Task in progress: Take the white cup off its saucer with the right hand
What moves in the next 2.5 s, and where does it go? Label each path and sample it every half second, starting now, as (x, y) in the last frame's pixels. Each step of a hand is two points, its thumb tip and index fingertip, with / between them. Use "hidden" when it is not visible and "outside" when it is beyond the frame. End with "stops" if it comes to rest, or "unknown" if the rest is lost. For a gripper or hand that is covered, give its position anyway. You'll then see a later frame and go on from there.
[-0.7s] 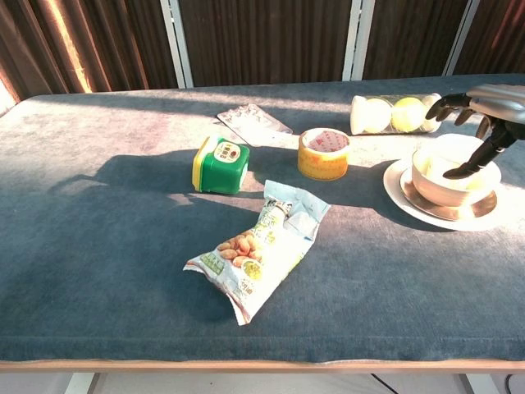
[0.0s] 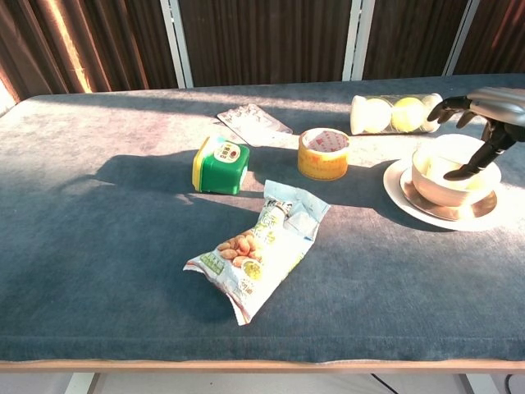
white paper cup with blue stripe: (454, 165) (462, 157) (463, 151) (441, 185) (419, 240) (406, 245)
right robot hand: (445, 176)/(428, 120) (445, 168)/(441, 130) (439, 159)/(438, 118) (425, 195)/(414, 148) (418, 254)/(394, 211) (427, 246)/(377, 145)

